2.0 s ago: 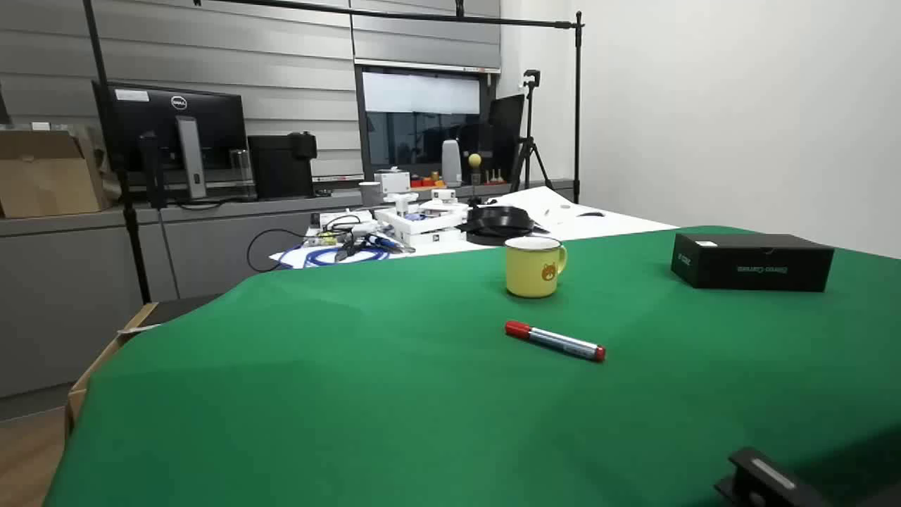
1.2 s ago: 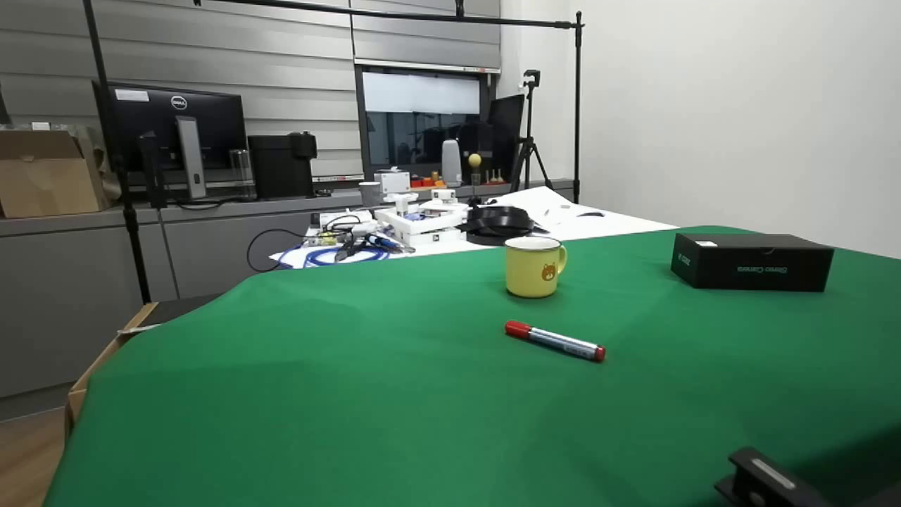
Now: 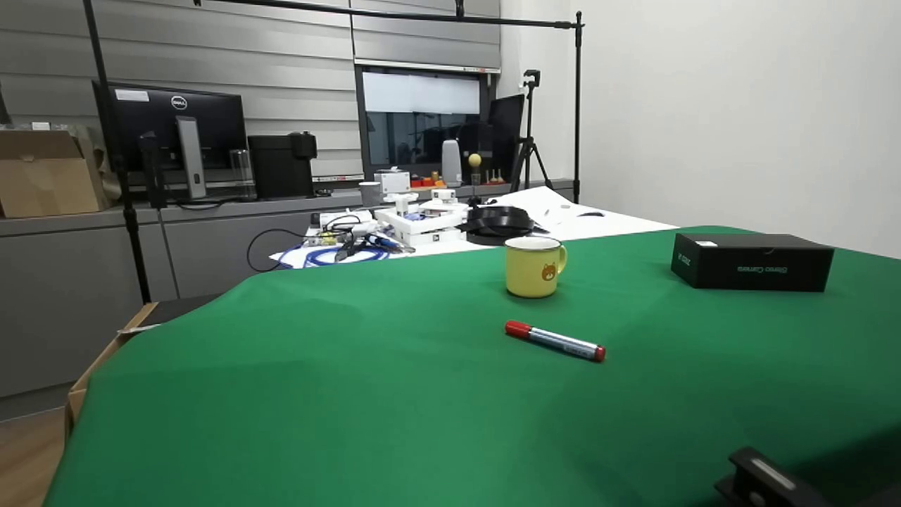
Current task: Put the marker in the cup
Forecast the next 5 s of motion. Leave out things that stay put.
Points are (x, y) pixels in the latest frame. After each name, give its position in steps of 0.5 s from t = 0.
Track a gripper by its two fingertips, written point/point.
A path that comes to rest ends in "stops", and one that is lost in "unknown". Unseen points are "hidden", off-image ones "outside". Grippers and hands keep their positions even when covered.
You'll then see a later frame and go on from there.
gripper: outside (616, 8)/outside (610, 32)/outside (605, 154)/(602, 149) (646, 226)/(639, 244) (652, 263)/(614, 284) (661, 277)/(605, 293) (626, 285)/(579, 301) (620, 293)/(587, 316) (621, 293)/(589, 316) (623, 284)/(588, 306)

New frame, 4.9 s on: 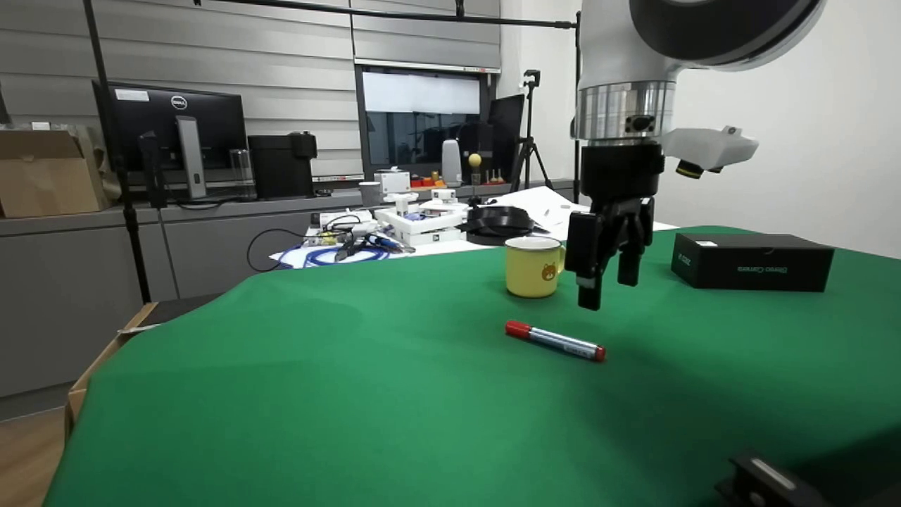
red-capped marker: (555, 341) (555, 341) (555, 341) (556, 339) (556, 331) (550, 309) (549, 284) (558, 252) (568, 219) (571, 201) (570, 197)
gripper: (623, 283)/(589, 305) (615, 295)/(580, 318) (606, 309)/(571, 334) (597, 327)/(573, 346) (590, 340)/(582, 347) (583, 329)/(573, 333) (570, 292)/(558, 293) (581, 248)/(566, 246) (594, 197)/(578, 191) stops

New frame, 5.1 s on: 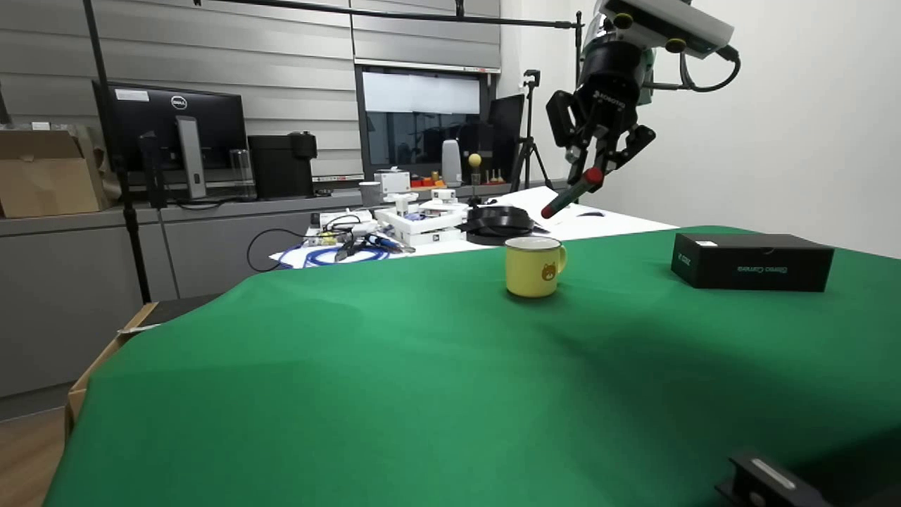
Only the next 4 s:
red-capped marker: (570, 196) (544, 168) (533, 157) (534, 169) (534, 188) (538, 210) (536, 235) (529, 254) (527, 259)
gripper: (593, 190)/(577, 183) (560, 161)/(545, 155) (540, 144)/(528, 137) (541, 160)/(530, 154) (538, 175)/(528, 171) (542, 195)/(532, 191) (539, 217)/(530, 213) (535, 189)/(509, 178) (536, 110)/(490, 88)

